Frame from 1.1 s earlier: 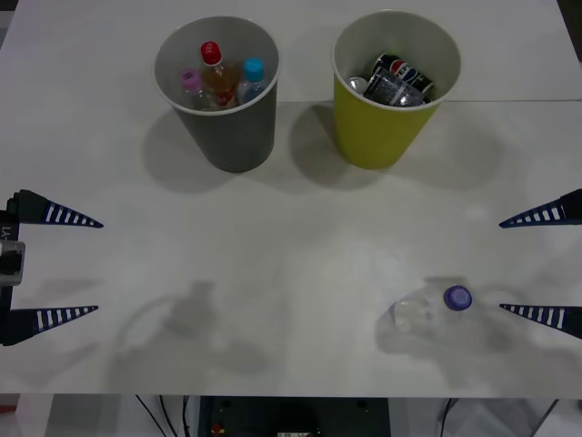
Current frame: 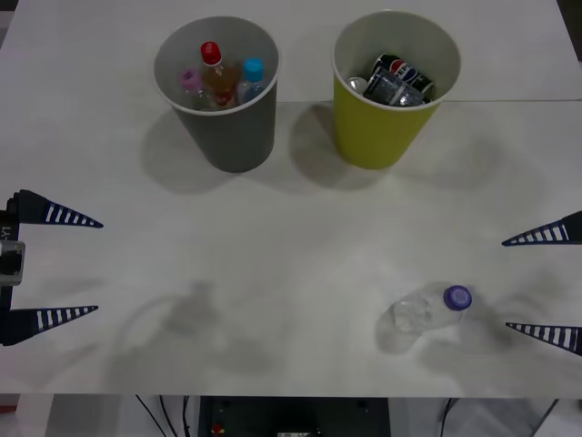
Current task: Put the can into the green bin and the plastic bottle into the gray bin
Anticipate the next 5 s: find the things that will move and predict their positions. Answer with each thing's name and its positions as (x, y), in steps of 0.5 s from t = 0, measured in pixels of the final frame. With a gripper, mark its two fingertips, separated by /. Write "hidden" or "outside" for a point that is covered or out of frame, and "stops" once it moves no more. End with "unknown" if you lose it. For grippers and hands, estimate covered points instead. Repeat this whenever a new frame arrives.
clear plastic bottle with purple cap: (429, 309) (429, 309) (429, 309) (429, 309) (429, 309) (431, 307) (437, 304) (441, 288) (419, 260) (394, 204) (371, 138)
robot's right gripper: (512, 321)/(508, 246) (496, 335)/(494, 263) (468, 337)/(472, 270) (434, 335)/(442, 272) (413, 336)/(420, 273) (410, 316)/(413, 292) (415, 305)/(416, 297) (417, 295)/(419, 286) (390, 264)/(394, 257) (375, 222)/(380, 216) (352, 153)/(357, 147)

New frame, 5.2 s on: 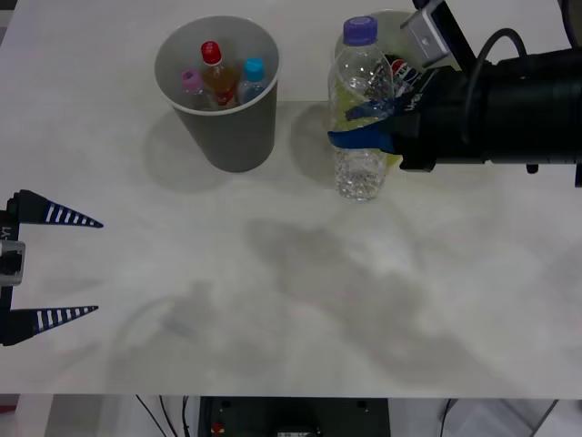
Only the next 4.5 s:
clear plastic bottle with purple cap: (361, 112) (308, 78) (255, 44) (206, 14) (205, 35) (199, 80) (217, 102) (231, 120) stops
plastic bottle with blue cap: (251, 101) (251, 101) (251, 101) (251, 101) (251, 101) (253, 101) (252, 94) (251, 88) stops
robot's right gripper: (332, 122)/(338, 116) (269, 31)/(275, 26) outside outside (159, 13)/outside (193, 33)/outside (266, 67)/(299, 24) (343, 141)/(366, 81) (411, 214)/(418, 145) (457, 277)/(458, 201)

